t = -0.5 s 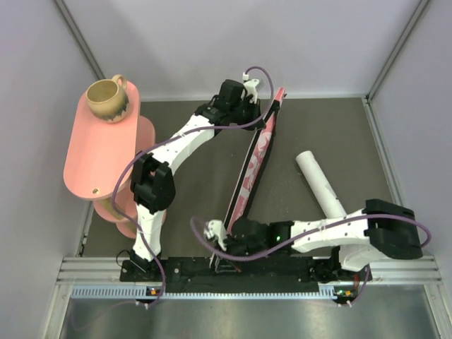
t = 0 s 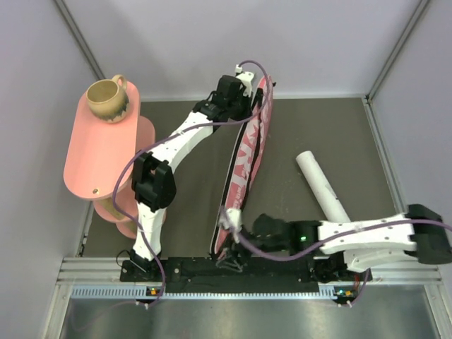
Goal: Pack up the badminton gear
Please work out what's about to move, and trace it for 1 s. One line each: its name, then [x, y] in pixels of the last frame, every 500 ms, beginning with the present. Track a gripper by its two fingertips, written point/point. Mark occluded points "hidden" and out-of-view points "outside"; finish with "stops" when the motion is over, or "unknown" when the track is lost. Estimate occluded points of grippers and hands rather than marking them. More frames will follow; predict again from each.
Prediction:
pink racket bag: [246, 161] [245, 168] [234, 172]
robot's left gripper: [251, 115]/[251, 115] [258, 120]/[259, 121] [228, 120]/[243, 125]
robot's right gripper: [216, 262]/[219, 249] [272, 195]/[289, 188] [274, 199]/[292, 196]

